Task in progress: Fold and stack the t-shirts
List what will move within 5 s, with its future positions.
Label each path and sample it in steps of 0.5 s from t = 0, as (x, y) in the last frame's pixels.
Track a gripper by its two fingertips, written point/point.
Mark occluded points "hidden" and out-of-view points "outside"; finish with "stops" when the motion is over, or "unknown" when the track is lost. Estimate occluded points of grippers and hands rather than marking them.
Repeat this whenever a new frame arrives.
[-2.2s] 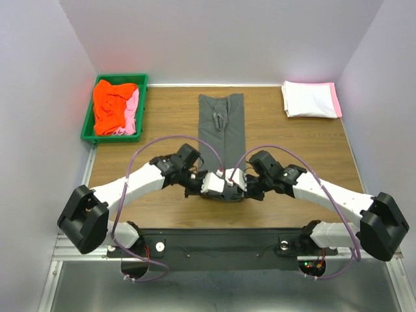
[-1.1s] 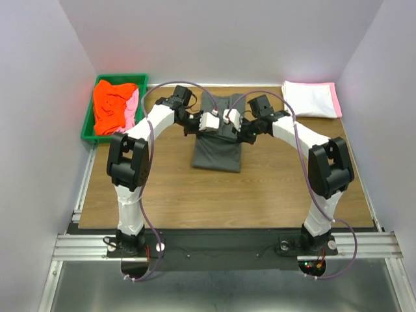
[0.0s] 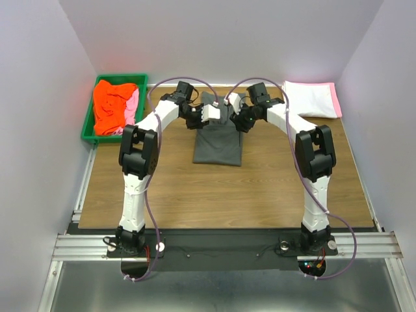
dark grey t-shirt: (220, 129) (220, 129) (220, 129) (220, 129) (221, 127) (220, 136) (219, 167) (220, 176) (220, 170) (220, 157) (218, 176)
robot's left gripper: (203, 122)/(203, 128) (194, 126)/(195, 135) (199, 158)/(199, 167) (199, 160)/(199, 163) (201, 158)/(201, 158) (201, 156)/(201, 156) (202, 197)/(202, 197) (198, 191)/(198, 191) (198, 163)/(198, 163) (201, 141)/(201, 141) (196, 164)/(196, 164)
robot's right gripper: (237, 129)/(240, 122) (240, 135)/(243, 130) (233, 166)/(235, 161) (234, 166)/(235, 162) (238, 161)/(238, 161) (240, 155)/(240, 155) (241, 193)/(241, 193) (240, 190)/(240, 190) (240, 159)/(240, 159) (237, 145)/(237, 145) (235, 161)/(235, 161)

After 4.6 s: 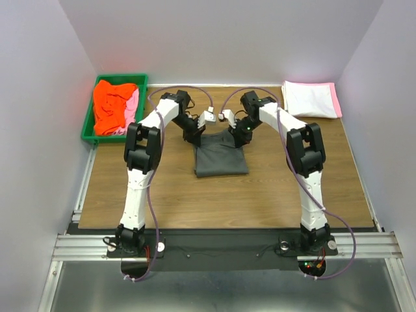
dark grey t-shirt: (220, 155) (217, 181) (214, 192) (214, 192) (214, 192) (214, 192) (213, 191) (212, 186) (212, 184) (212, 182) (211, 178)
robot's left gripper: (201, 146)/(201, 146) (194, 171)/(194, 171) (197, 167)/(197, 175) (212, 166)/(213, 174) (216, 177)/(216, 184) (215, 180)/(215, 180) (214, 170)/(214, 170) (211, 163)/(211, 163) (213, 162)/(213, 162) (212, 161)/(212, 161) (211, 154)/(211, 154)
robot's right gripper: (236, 147)/(236, 147) (236, 172)/(236, 172) (225, 155)/(227, 151) (211, 160)/(213, 160) (214, 170)/(215, 170) (215, 173)/(216, 173) (215, 173)/(216, 173) (215, 171)/(216, 171) (212, 162)/(214, 162) (213, 156)/(213, 156) (214, 166)/(214, 166)

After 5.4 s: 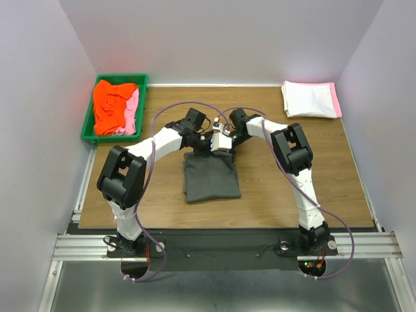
dark grey t-shirt: (211, 177) (211, 177) (212, 172) (212, 165) (213, 158) (213, 158) (213, 159) (213, 159) (209, 159) stops
robot's left gripper: (212, 152)/(212, 153) (208, 139)/(209, 145) (199, 158)/(202, 161) (195, 154)/(197, 154) (200, 146)/(202, 147) (213, 169)/(215, 169) (211, 172)/(212, 172) (196, 174)/(197, 174) (189, 171)/(191, 171) (222, 158)/(225, 167) (230, 172)/(230, 183)
robot's right gripper: (214, 164)/(214, 164) (227, 140)/(231, 139) (224, 151)/(226, 151) (228, 150)/(230, 151) (228, 140)/(231, 141) (210, 154)/(211, 155) (212, 156)/(213, 157) (219, 171)/(220, 172) (228, 163)/(230, 164) (241, 154)/(249, 158) (245, 157)/(254, 165)

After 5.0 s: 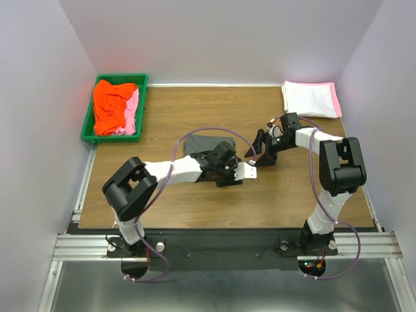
dark grey t-shirt: (209, 159) (209, 159) (218, 161) (222, 160) (227, 156) (243, 138) (271, 112) (277, 99) (280, 97) (289, 91) (295, 89)
robot's left gripper: (230, 172)/(230, 183) (231, 179)/(231, 179) (241, 168)/(241, 168) (245, 163)/(245, 163) (244, 161)/(244, 161) (211, 128)/(218, 137) (207, 134)/(215, 143) stops
robot's right gripper: (245, 157)/(254, 165) (244, 156)/(253, 166) (238, 152)/(244, 162) (233, 146)/(237, 153) (233, 147)/(233, 147) (250, 124)/(250, 124) (275, 97)/(275, 97) (280, 83)/(280, 83) (283, 82)/(283, 82) (293, 74)/(293, 74) (299, 72)/(299, 72)

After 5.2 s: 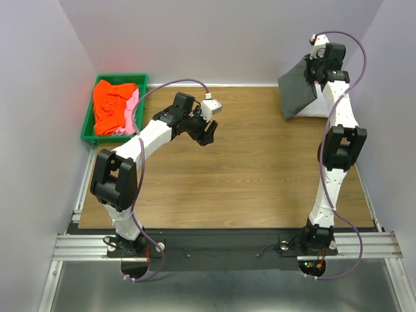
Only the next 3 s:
dark grey t-shirt: (297, 88) (303, 93) (305, 98) (307, 100) stops
robot's left gripper: (205, 132)/(214, 141) (205, 130)/(216, 143) (204, 128)/(215, 141) (203, 129)/(215, 142) (199, 124)/(212, 136) (175, 88)/(192, 97) (168, 137)/(183, 145)
robot's right gripper: (306, 72)/(306, 72) (315, 76)/(315, 76) (318, 84)/(318, 84) (321, 90)/(326, 89) (319, 89)/(337, 85) (305, 67)/(323, 68) (262, 150)/(278, 147)

